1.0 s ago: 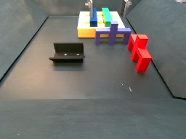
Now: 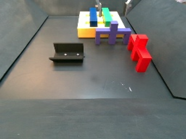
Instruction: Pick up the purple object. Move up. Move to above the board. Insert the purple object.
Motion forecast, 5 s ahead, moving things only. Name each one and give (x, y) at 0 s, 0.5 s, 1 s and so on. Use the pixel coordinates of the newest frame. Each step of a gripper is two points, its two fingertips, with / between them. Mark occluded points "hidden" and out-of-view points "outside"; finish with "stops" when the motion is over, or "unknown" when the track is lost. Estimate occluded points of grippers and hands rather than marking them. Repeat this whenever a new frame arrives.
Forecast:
purple three-legged block: (113, 33) (113, 33) (113, 33) (113, 33) (113, 33) (113, 33) (113, 32) (113, 32) (112, 31) (112, 30) (115, 21)
gripper: (100, 15)/(123, 15) (100, 16)/(120, 15) (101, 17)/(120, 16) (102, 20)/(121, 19) (103, 23)/(122, 21) (104, 25)/(122, 24) (104, 26)/(122, 24) (108, 24)/(117, 23) (108, 23)/(116, 23) (108, 22)/(117, 22) (110, 13)/(119, 13)

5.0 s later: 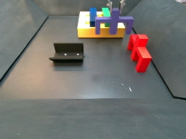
purple three-legged block: (115, 21) (117, 2) hidden hidden hidden (99, 1) (100, 3) (100, 3) (101, 6) stops
gripper: (110, 13)/(119, 13) outside outside outside outside outside outside outside outside stops

